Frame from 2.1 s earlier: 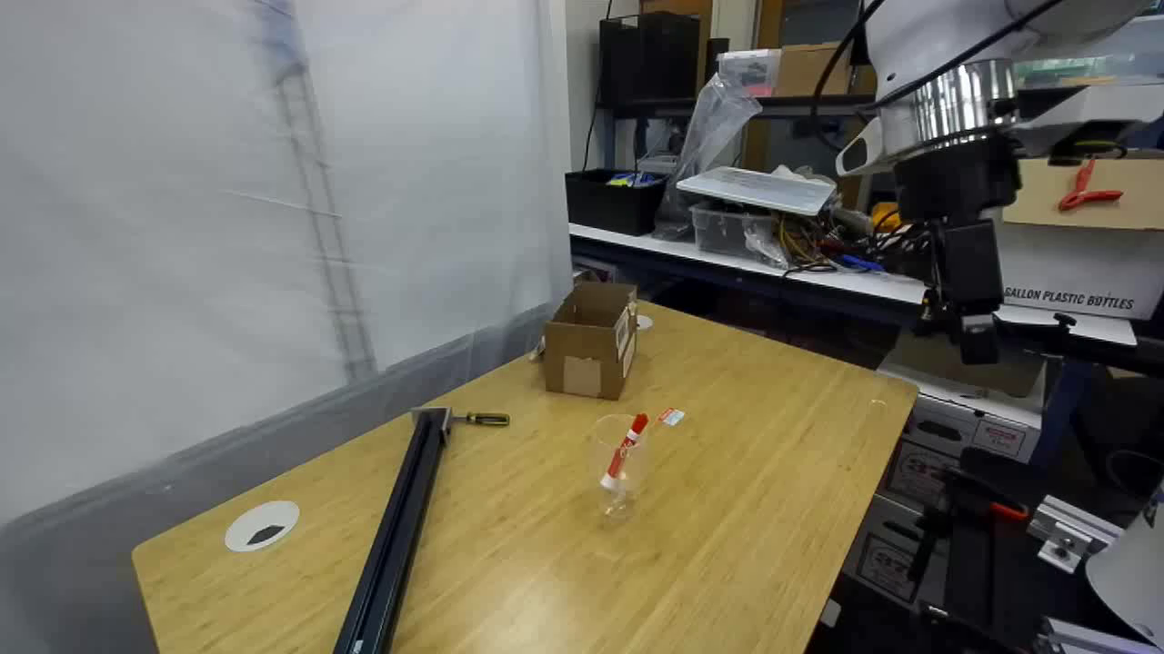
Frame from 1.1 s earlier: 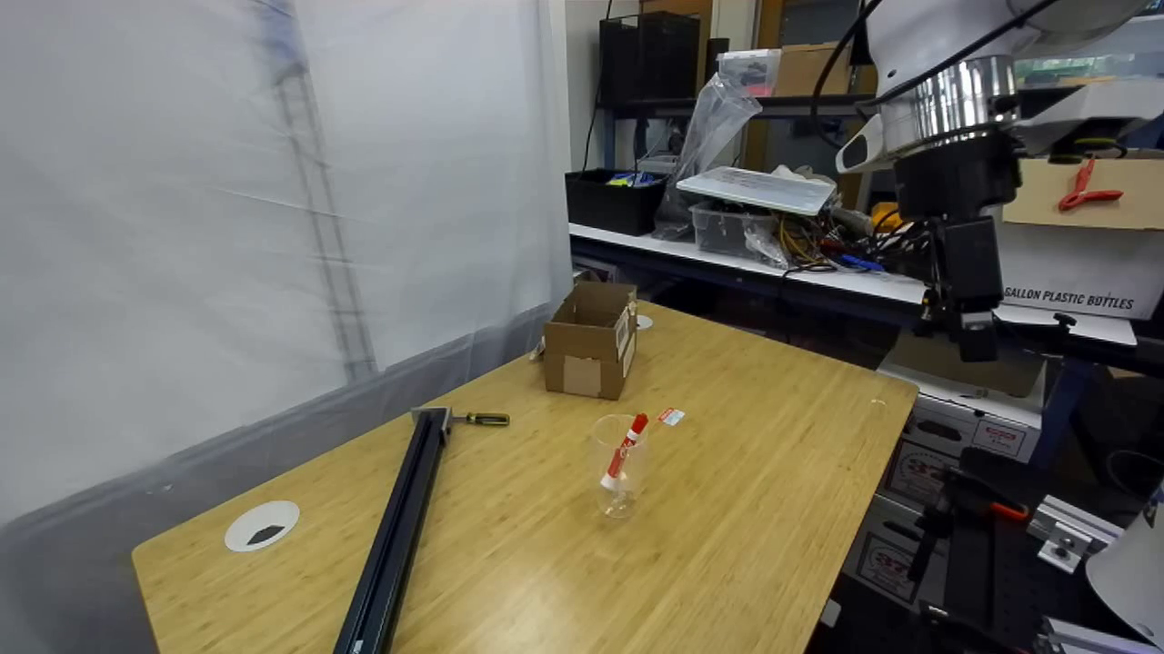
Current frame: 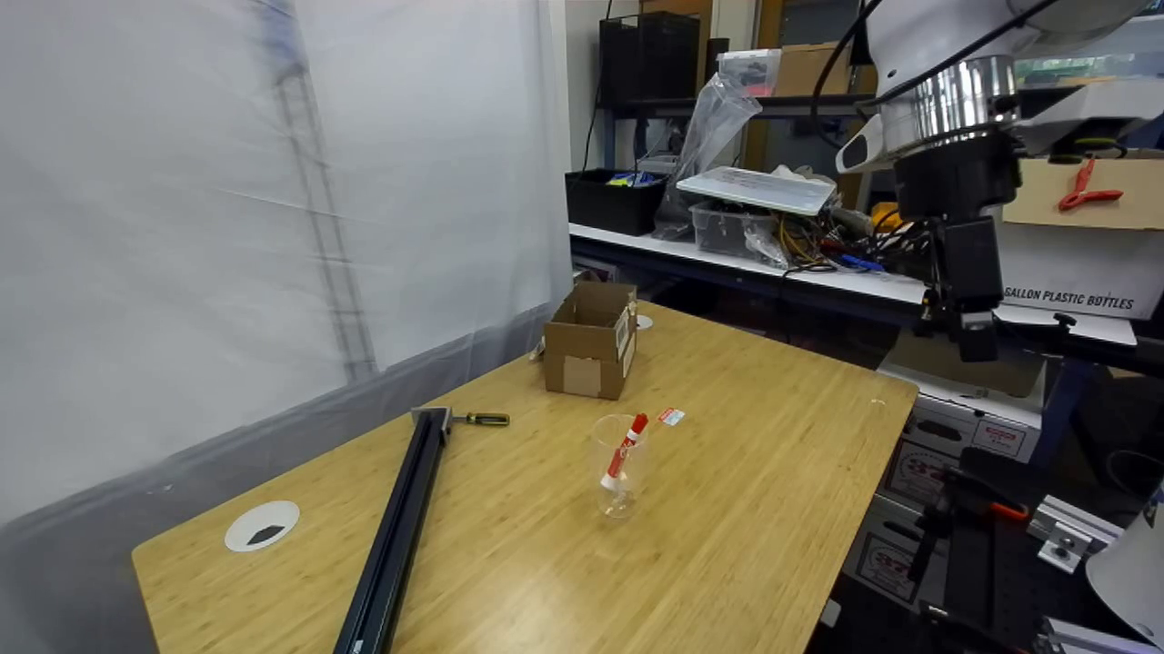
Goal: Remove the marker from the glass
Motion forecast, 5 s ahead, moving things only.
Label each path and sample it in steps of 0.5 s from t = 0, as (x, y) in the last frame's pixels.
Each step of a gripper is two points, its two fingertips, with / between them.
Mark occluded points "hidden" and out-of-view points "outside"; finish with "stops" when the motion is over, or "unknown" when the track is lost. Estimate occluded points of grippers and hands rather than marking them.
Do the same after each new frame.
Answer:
gripper: (958, 339)/(974, 356) (958, 339)/(974, 356) (958, 339)/(974, 356) (958, 339)/(974, 356) (958, 339)/(974, 356) (958, 339)/(974, 356) (946, 335)/(962, 354) (851, 319)/(851, 341) (784, 327)/(781, 358) (749, 335)/(750, 374) (722, 336)/(724, 375)

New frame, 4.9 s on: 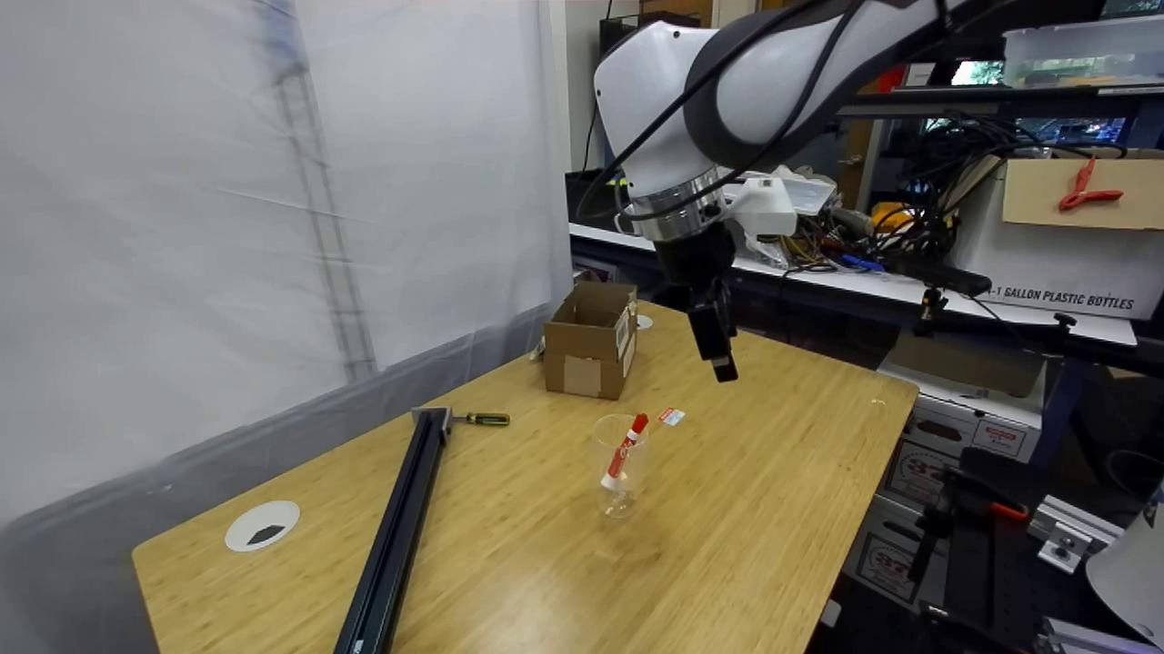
gripper: (725, 336)/(727, 375) (705, 342)/(705, 380) (685, 362)/(686, 401) (669, 377)/(673, 416) (654, 370)/(659, 408) (645, 383)/(651, 422) (644, 383)/(649, 422) (644, 384)/(650, 422) (646, 398)/(653, 438) stops

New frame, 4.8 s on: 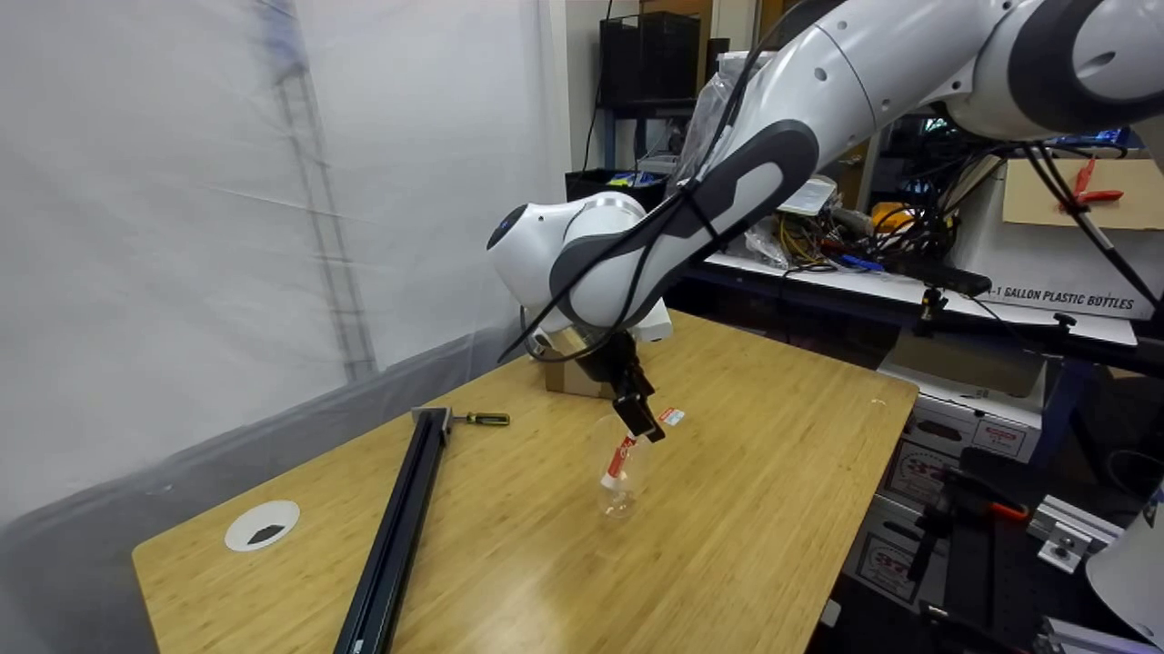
red and white marker: (624, 451) (622, 451) (616, 444) (609, 438) (608, 432) (612, 415) (626, 394) (632, 363) (639, 336) (649, 358) (661, 379)
gripper: (646, 395)/(657, 435) (632, 397)/(646, 436) (623, 398)/(637, 431) (625, 407)/(631, 420) (626, 409)/(630, 417) (626, 395)/(630, 402) (638, 375)/(642, 383) (652, 339)/(656, 346) (659, 308)/(662, 316) (669, 335)/(670, 341) (684, 363)/(684, 369)

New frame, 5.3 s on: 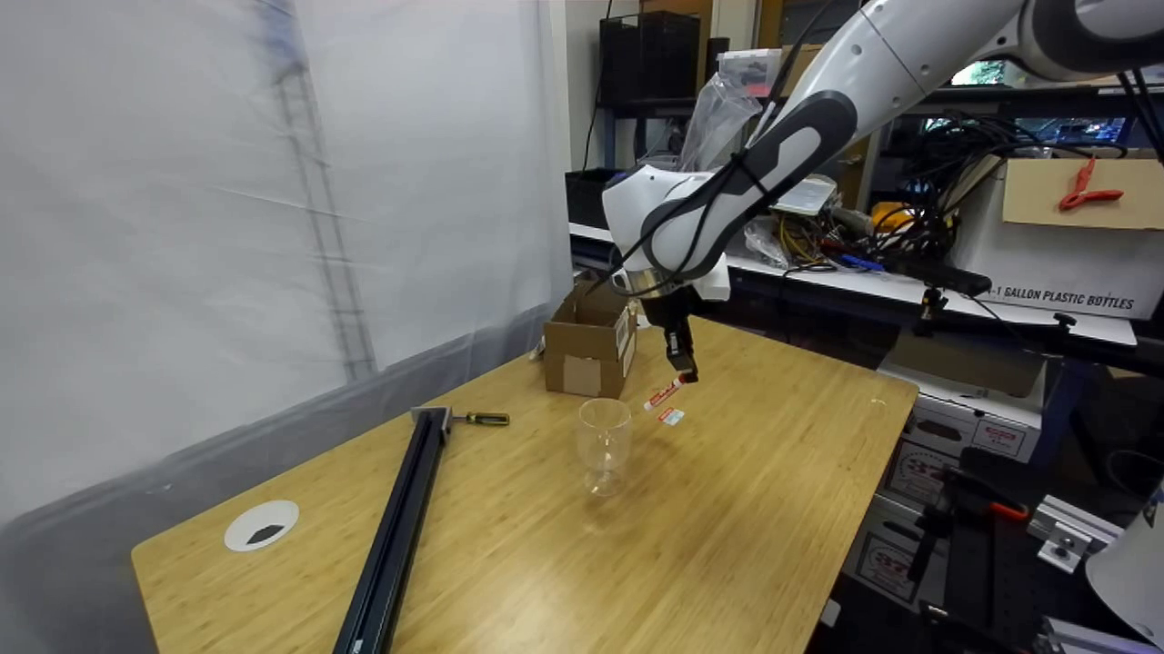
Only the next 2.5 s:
red and white marker: (667, 389) (673, 401) (665, 408) (660, 416) (664, 427) (666, 429)
gripper: (690, 373)/(691, 380) (697, 387)/(697, 393) (689, 394)/(689, 400) (682, 399)/(681, 405) (677, 392)/(677, 412) (676, 383)/(675, 413)

